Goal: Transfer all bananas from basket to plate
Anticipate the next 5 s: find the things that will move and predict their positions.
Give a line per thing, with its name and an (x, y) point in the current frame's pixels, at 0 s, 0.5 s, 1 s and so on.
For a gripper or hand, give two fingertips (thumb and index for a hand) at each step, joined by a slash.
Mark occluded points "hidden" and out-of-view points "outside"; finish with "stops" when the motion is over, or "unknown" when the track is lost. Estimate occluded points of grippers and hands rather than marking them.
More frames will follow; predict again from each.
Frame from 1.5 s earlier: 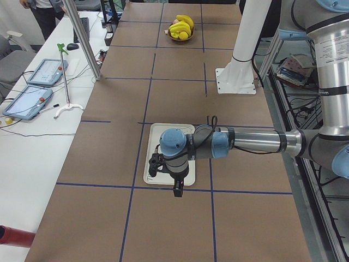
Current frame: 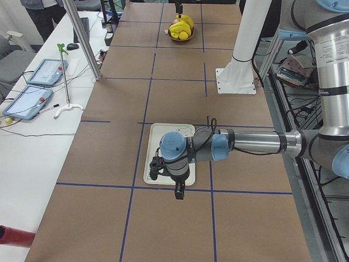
yellow banana: (181, 28) (181, 28) (181, 28) (181, 29) (181, 29) (181, 31) (180, 40) (180, 48) (179, 53) hidden hidden
robot's left gripper: (182, 195)/(184, 175) (182, 196)/(184, 176) (182, 196)/(184, 176) (182, 196)/(184, 176) (182, 196)/(184, 176) (182, 195)/(184, 175) (165, 180)/(170, 161) (147, 154)/(155, 137) (153, 118)/(156, 102) (163, 82)/(162, 68) (169, 71)/(167, 58)
robot's right gripper: (181, 20)/(178, 15) (184, 27)/(181, 22) (185, 30)/(182, 25) (184, 31)/(181, 27) (183, 30)/(182, 28) (184, 23)/(183, 21) (180, 28)/(179, 26) (180, 46)/(179, 45) (183, 58)/(182, 58) (183, 63)/(183, 63) (185, 65)/(184, 64)

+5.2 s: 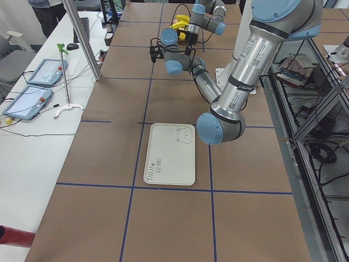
yellow banana: hidden hidden (183, 66) (181, 73) (176, 102) (171, 131) (168, 153) (168, 167) (168, 171) stops
hand on the left: outside outside outside outside outside outside (11, 16)/(10, 20) outside outside (27, 8)/(29, 13) (26, 16)/(27, 21)
hand on the right: outside outside outside outside outside outside (59, 11)/(62, 15) outside outside (37, 26)/(40, 30) (34, 31)/(37, 35)
robot's left gripper: (171, 71)/(169, 58) (175, 71)/(173, 60) (175, 68)/(174, 63) (173, 71)/(172, 66) (163, 97)/(161, 92) (158, 137)/(155, 132) (159, 164)/(158, 159) (160, 173)/(158, 167) (158, 162)/(154, 147) (157, 155)/(153, 140) (158, 153)/(154, 137)
robot's right gripper: (185, 65)/(185, 65) (185, 65)/(185, 64) (185, 64)/(184, 64) (185, 61)/(184, 61) (180, 58)/(180, 57) (172, 50)/(174, 47) (172, 45)/(173, 41) (172, 44)/(173, 40) (173, 40)/(173, 35) (180, 27)/(178, 21) (182, 16)/(182, 10)

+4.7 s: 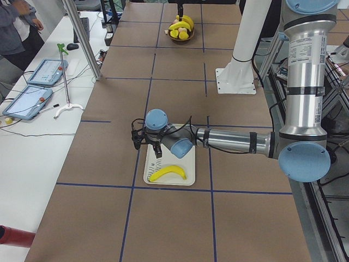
darker yellow banana: (187, 20) (187, 20) (187, 20) (187, 20) (187, 20) (186, 19) (185, 19) (185, 15) (181, 21) (177, 31) (174, 42)
hand on the left: (27, 8)/(29, 13) (24, 24)/(26, 29) (20, 40)/(22, 45) (17, 57)/(19, 61) (7, 59)/(8, 62) outside outside outside outside outside (11, 51)/(9, 56)
hand on the right: (37, 26)/(40, 30) (30, 36)/(34, 40) (24, 45)/(27, 50) (17, 55)/(20, 59) outside outside outside outside outside outside outside
robot's left gripper: (158, 154)/(154, 138) (158, 152)/(154, 136) (158, 151)/(154, 136) (158, 152)/(155, 136) (158, 152)/(155, 136) (158, 152)/(155, 136) (158, 152)/(155, 136) (158, 151)/(155, 136) (157, 144)/(155, 128) (154, 123)/(155, 108) (157, 95)/(155, 80)
robot's right gripper: (181, 20)/(180, 14) (181, 14)/(183, 8) (183, 15)/(186, 10) (186, 19)/(189, 13) (188, 20)/(191, 14) (189, 22)/(191, 16) (189, 22)/(191, 18) (189, 20)/(190, 17) (187, 15)/(188, 14) (178, 30)/(179, 29) (179, 48)/(180, 48)

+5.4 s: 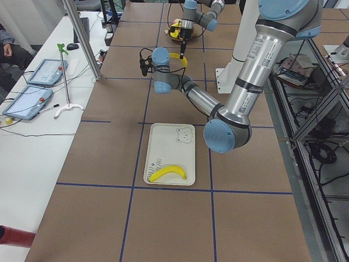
darker yellow banana: (177, 57) (177, 59) (177, 61) (177, 63) (175, 67) (172, 91) (169, 118) (165, 141) (162, 155) (162, 160) (161, 160)
robot's left gripper: (163, 75)/(160, 61) (169, 69)/(166, 56) (173, 68)/(170, 57) (172, 65)/(171, 60) (171, 68)/(169, 64) (163, 90)/(161, 85) (163, 128)/(160, 124) (159, 154)/(155, 151) (157, 167)/(153, 163) (158, 165)/(147, 155) (159, 141)/(150, 127)
robot's right gripper: (182, 61)/(182, 61) (184, 65)/(184, 65) (185, 65)/(185, 65) (185, 65)/(185, 65) (183, 61)/(184, 61) (178, 57)/(180, 55) (174, 47)/(177, 43) (174, 45)/(177, 42) (174, 46)/(177, 42) (174, 45)/(177, 41) (176, 36)/(177, 31)

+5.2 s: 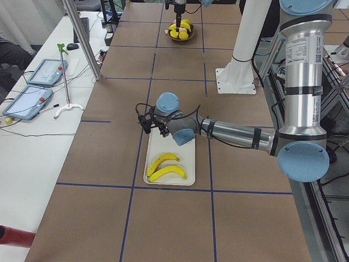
yellow banana: (180, 25) (180, 25) (180, 25) (180, 25) (180, 25) (180, 25) (179, 28) (178, 35) (176, 42) (176, 49) (178, 55)
hand on the right: outside outside outside outside outside outside (19, 55)/(22, 60) (23, 56)/(26, 60) (27, 56)/(30, 59) (30, 56)/(33, 59) (30, 55)/(33, 58)
robot's left gripper: (161, 134)/(153, 120) (173, 123)/(168, 109) (175, 122)/(170, 108) (175, 121)/(170, 107) (175, 121)/(170, 107) (175, 121)/(170, 107) (174, 120)/(169, 107) (168, 111)/(165, 97) (166, 96)/(163, 82) (169, 80)/(164, 67) (175, 70)/(169, 58)
robot's right gripper: (177, 32)/(177, 27) (182, 23)/(180, 17) (183, 23)/(183, 16) (182, 25)/(183, 19) (184, 27)/(185, 21) (185, 27)/(185, 23) (184, 21)/(185, 19) (180, 20)/(180, 18) (178, 37)/(178, 36) (182, 51)/(182, 50) (186, 63)/(186, 63)

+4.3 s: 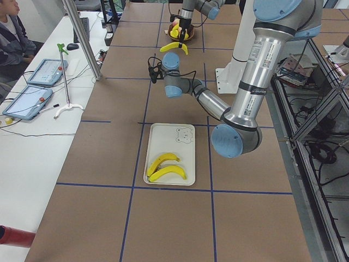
yellow banana: (175, 46) (177, 52) (179, 59) (181, 63) (181, 64) (178, 67) (169, 78) (164, 99) (162, 127) (159, 140) (158, 147)
hand on the right: (29, 57)/(33, 59) (30, 56)/(33, 58) (30, 55)/(34, 58) (29, 51)/(33, 53) (24, 34)/(27, 33) (20, 22)/(22, 18) (15, 23)/(19, 18) (12, 23)/(15, 18) (10, 22)/(12, 18) stops
robot's left gripper: (168, 86)/(164, 73) (172, 72)/(166, 60) (178, 70)/(172, 58) (178, 70)/(174, 61) (177, 68)/(175, 63) (175, 69)/(173, 64) (164, 83)/(161, 79) (162, 108)/(158, 105) (157, 134)/(153, 130) (153, 150)/(149, 146) (153, 155)/(148, 151)
robot's right gripper: (180, 47)/(180, 46) (185, 60)/(185, 59) (188, 66)/(188, 66) (188, 66)/(188, 66) (188, 66)/(188, 66) (187, 62)/(187, 62) (180, 58)/(181, 57) (173, 49)/(175, 44) (172, 40)/(174, 35) stops

